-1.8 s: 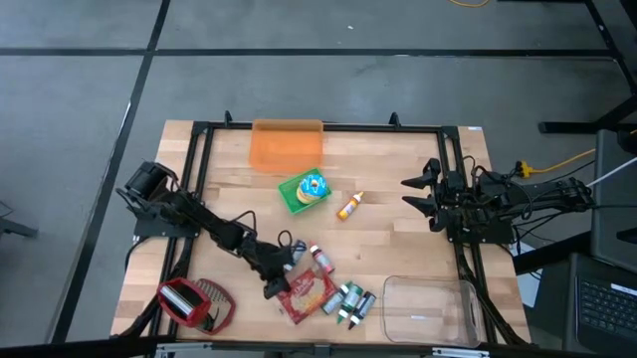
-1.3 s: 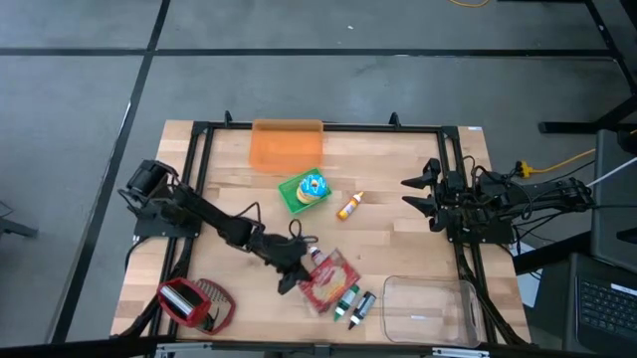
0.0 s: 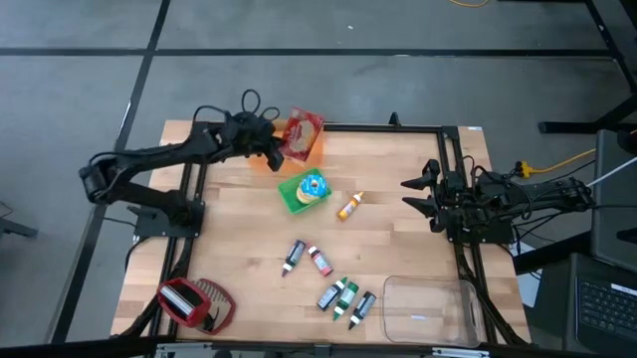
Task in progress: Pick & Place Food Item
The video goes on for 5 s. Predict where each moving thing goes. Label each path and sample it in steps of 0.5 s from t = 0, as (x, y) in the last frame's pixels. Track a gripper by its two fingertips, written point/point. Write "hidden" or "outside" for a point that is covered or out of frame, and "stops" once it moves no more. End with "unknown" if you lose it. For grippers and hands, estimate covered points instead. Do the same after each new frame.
red snack packet: (301, 134) (295, 132) (290, 136) (286, 145) (283, 151) stops
robot's left gripper: (285, 141)/(285, 141) (283, 134)/(283, 134) (271, 144)/(272, 145) (270, 149)/(273, 152) (288, 132)/(293, 141) (314, 186)/(315, 199) (302, 222)/(305, 234) (300, 237)/(300, 251) (313, 246)/(307, 257) (317, 241)/(310, 251) (316, 246)/(309, 255)
robot's right gripper: (402, 199)/(401, 184) (401, 200)/(399, 185) (398, 200)/(397, 185) (398, 199)/(397, 185) (398, 199)/(397, 185) (399, 200)/(398, 185) (391, 200)/(390, 186) (384, 199)/(385, 185) stops

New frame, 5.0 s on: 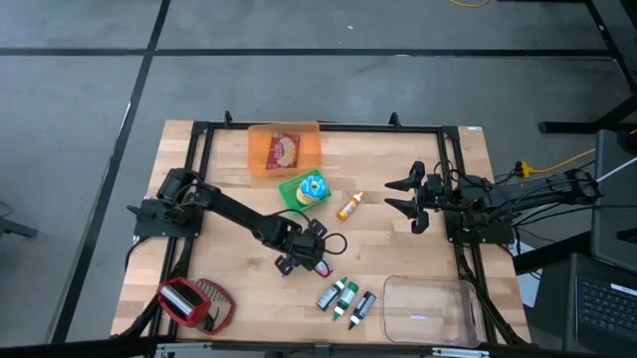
pink paint bottle: (317, 262) (320, 262) (322, 265) (325, 270) (327, 269) (330, 267) (334, 267) (338, 268) (350, 270) (371, 271) (377, 277)
robot's left gripper: (316, 246)/(309, 255) (315, 247)/(315, 248) (320, 243)/(316, 247) (319, 258)/(311, 264) (319, 261)/(312, 269) (320, 263)/(314, 272) (319, 262)/(314, 271) (327, 263)/(323, 269) (340, 262)/(337, 268) (362, 260)/(358, 267) (371, 268)/(366, 275)

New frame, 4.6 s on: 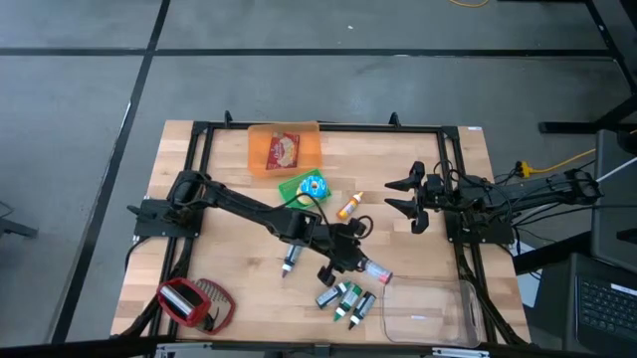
pink paint bottle: (374, 270) (378, 278) (378, 233) (368, 205) (367, 192) (374, 190) (378, 191) (378, 193) (376, 190) (377, 194) (384, 225)
robot's left gripper: (366, 260)/(361, 267) (371, 268)/(366, 275) (367, 222)/(365, 229) (350, 184)/(347, 190) (351, 181)/(349, 187) (362, 178)/(359, 185) (364, 182)/(362, 188) (364, 183)/(362, 189) (364, 182)/(362, 188) (352, 177)/(349, 190) (328, 184)/(327, 197)
robot's right gripper: (385, 199)/(385, 185) (385, 199)/(385, 185) (387, 196)/(388, 181) (387, 201)/(386, 185) (378, 202)/(380, 180) (378, 206)/(379, 184) (379, 204)/(379, 185) (379, 201)/(379, 188) (379, 200)/(379, 189) (378, 196)/(379, 187) (382, 227)/(379, 219)

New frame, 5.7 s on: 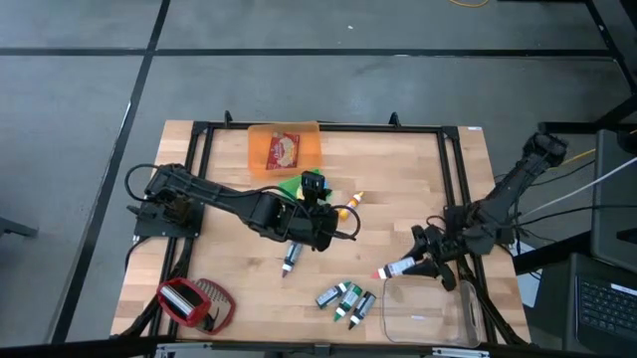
pink paint bottle: (395, 268) (410, 297) (419, 309) (414, 307) (419, 326) stops
robot's left gripper: (331, 190)/(330, 203) (342, 196)/(340, 210) (344, 195)/(342, 208) (344, 191)/(342, 204) (345, 192)/(343, 205) (346, 188)/(343, 202) (347, 190)/(346, 204) (350, 192)/(350, 205) (349, 192)/(350, 203) (351, 201)/(354, 211) (350, 201)/(354, 210)
robot's right gripper: (403, 271)/(398, 263) (418, 301)/(415, 295) (419, 305)/(417, 298) (419, 304)/(416, 297) (415, 305)/(413, 296) (415, 294)/(408, 284) (399, 218)/(404, 201) (400, 186)/(411, 171) (403, 195)/(412, 178) (411, 200)/(418, 182) (411, 202)/(418, 184)

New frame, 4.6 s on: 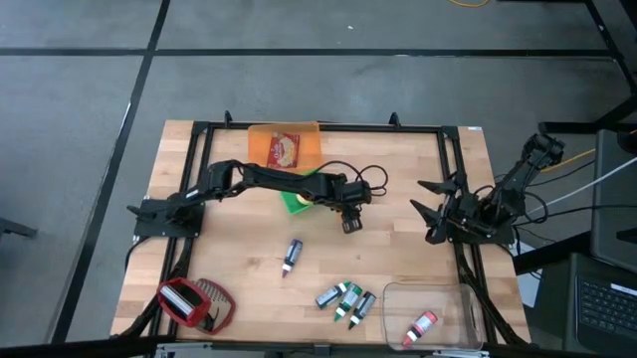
yellow paint bottle: hidden hidden hidden (376, 221) (387, 244) (398, 266) (409, 286) (416, 296) hidden hidden (393, 305)
robot's left gripper: (353, 201)/(356, 212) (350, 201)/(353, 211) (356, 211)/(357, 216) (373, 220)/(373, 226) (382, 239)/(381, 245) (396, 273)/(393, 279) (411, 281)/(408, 287) (417, 298)/(413, 303) (417, 299)/(410, 310) (416, 267)/(410, 281) (352, 239)/(350, 254)
robot's right gripper: (411, 200)/(418, 182) (411, 202)/(418, 184) (411, 203)/(418, 184) (422, 225)/(424, 203) (425, 216)/(430, 196) (439, 237)/(439, 214) (440, 237)/(440, 214) (440, 236)/(440, 213) (439, 235)/(439, 212) (440, 236)/(439, 213) (442, 239)/(441, 216)

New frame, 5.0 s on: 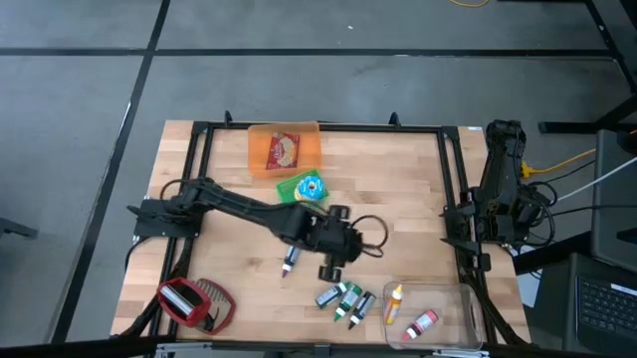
pink paint bottle: (420, 325) (420, 325) (420, 325) (420, 325) (420, 325) (420, 325) (420, 325) (420, 325) (424, 330) (429, 337) (429, 338)
purple paint bottle: (292, 257) hidden hidden hidden hidden hidden (393, 292) (407, 295) (418, 305) (423, 317) (423, 316)
robot's left gripper: (352, 239)/(350, 254) (306, 254)/(311, 267) (290, 253)/(298, 263) (286, 250)/(295, 259) (288, 254)/(295, 263) (324, 254)/(327, 260) (379, 277)/(379, 286) (418, 297)/(416, 306) (414, 290)/(411, 306) (388, 271)/(391, 290) (332, 279)/(339, 295)
robot's right gripper: (442, 239)/(441, 216) (450, 248)/(447, 224) (459, 263)/(451, 239) (461, 268)/(451, 245) stops

